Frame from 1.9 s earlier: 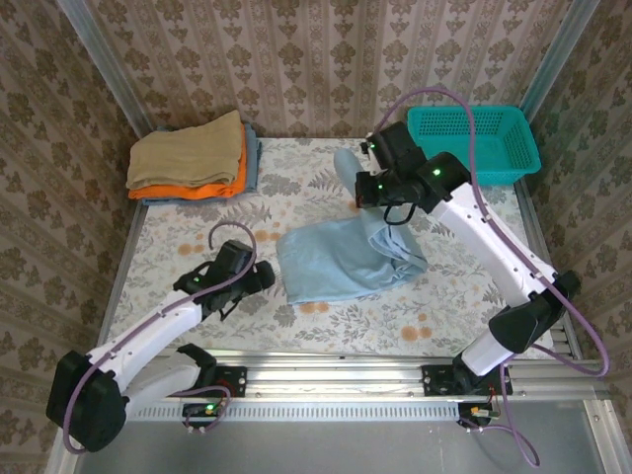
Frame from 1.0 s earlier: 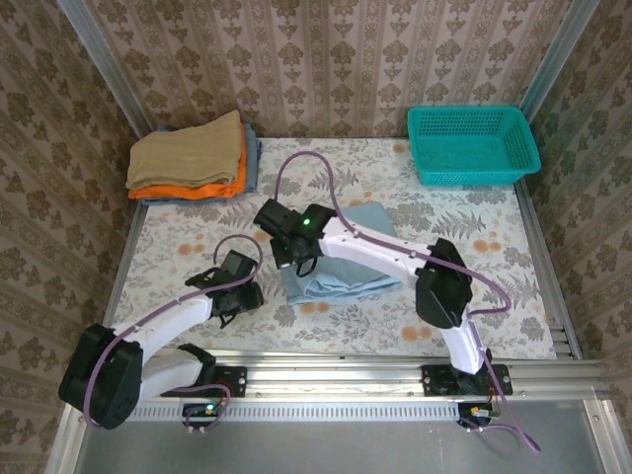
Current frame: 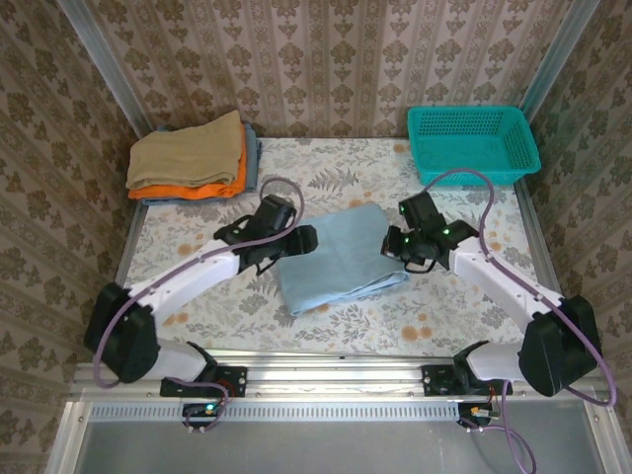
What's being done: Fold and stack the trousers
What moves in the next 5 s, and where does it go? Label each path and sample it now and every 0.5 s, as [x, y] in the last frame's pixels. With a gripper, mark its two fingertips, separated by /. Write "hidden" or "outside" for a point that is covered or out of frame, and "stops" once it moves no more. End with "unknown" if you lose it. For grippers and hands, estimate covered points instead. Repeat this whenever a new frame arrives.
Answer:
folded khaki trousers: [188, 156] [188, 156] [188, 156] [188, 156] [188, 156] [188, 156] [187, 156] [187, 156] [190, 182] [196, 189] [196, 189]
folded orange trousers: [192, 166] [192, 166] [192, 166] [192, 166] [192, 166] [192, 166] [192, 166] [192, 166] [199, 191] [204, 199] [204, 199]
folded denim jeans: [200, 167] [200, 167] [200, 167] [200, 167] [200, 167] [200, 167] [200, 167] [200, 167] [204, 186] [208, 198] [208, 198]
robot's left gripper: [286, 242]/[310, 238] [283, 260]/[303, 256] [277, 251]/[301, 247] [246, 250]/[278, 242] [191, 239]/[208, 216] [185, 208]/[189, 183] [185, 193]/[187, 176] [187, 189]/[187, 188] [202, 220]/[202, 219] [213, 240]/[215, 226] [205, 230]/[220, 207]
robot's right gripper: [385, 248]/[386, 248] [385, 279]/[385, 279] [389, 255]/[389, 255] [356, 261]/[357, 261] [349, 264]/[356, 265] [345, 264]/[355, 265] [344, 262]/[354, 263] [346, 259]/[355, 262] [349, 253]/[359, 256] [351, 249]/[362, 252] [369, 225]/[386, 229]

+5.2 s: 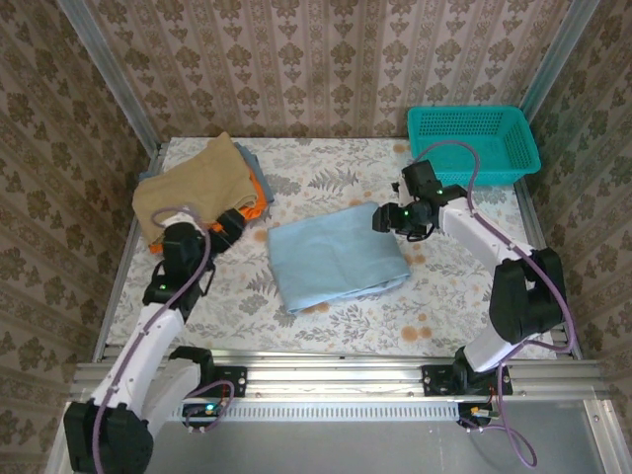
light blue trousers: [337, 258] [337, 258] [337, 256] [340, 250] [335, 240] [295, 205] [238, 178] [206, 174] [191, 187] [186, 195] [186, 195]
robot's left gripper: [215, 233]/[237, 214] [274, 287]/[303, 283] [278, 285]/[295, 283] [297, 272]/[299, 272] [290, 251]/[291, 251] [255, 223]/[257, 222] [183, 204]/[184, 204] [153, 204]/[155, 203] [144, 218]/[145, 217] [118, 237]/[147, 212] [196, 250]/[216, 239]
robot's right gripper: [377, 226]/[396, 229] [380, 241]/[400, 243] [386, 246]/[405, 249] [383, 249]/[386, 249] [385, 233]/[386, 233] [356, 195]/[357, 195] [290, 154]/[290, 154] [260, 156]/[260, 156] [253, 151]/[269, 154] [279, 138]/[295, 143] [310, 173]/[327, 177]

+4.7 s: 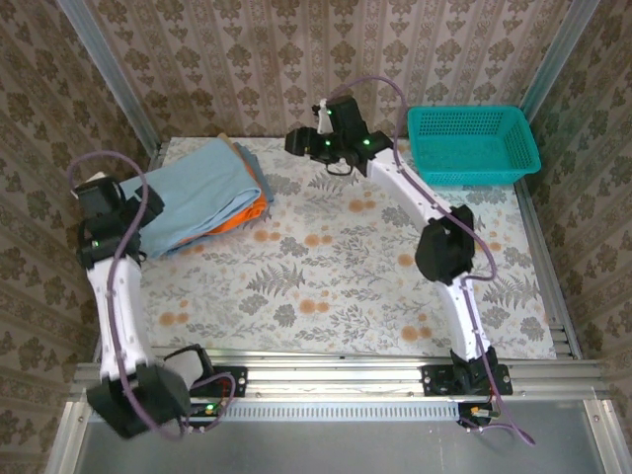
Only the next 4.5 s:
light blue trousers: [186, 195] [186, 195] [186, 195] [185, 181] [185, 168] [185, 163] stops
folded khaki trousers: [196, 189] [196, 189] [196, 189] [195, 177] [194, 165] stops
folded orange trousers: [204, 199] [204, 199] [204, 199] [203, 188] [202, 176] stops
folded denim jeans: [208, 198] [208, 198] [208, 198] [209, 186] [209, 175] stops
robot's left gripper: [115, 220]/[147, 197] [205, 278]/[206, 278] [185, 257]/[185, 257] [170, 229]/[170, 228] [166, 207]/[167, 207] [161, 211]/[184, 194] [181, 241]/[218, 234] [180, 230]/[215, 226] [184, 222]/[218, 219] [189, 224]/[223, 222]
robot's right gripper: [287, 145]/[304, 150] [330, 200]/[347, 205] [345, 204]/[362, 210] [352, 197]/[368, 204] [355, 199]/[371, 206] [364, 191]/[383, 195] [392, 209]/[428, 209] [419, 221]/[454, 219] stops

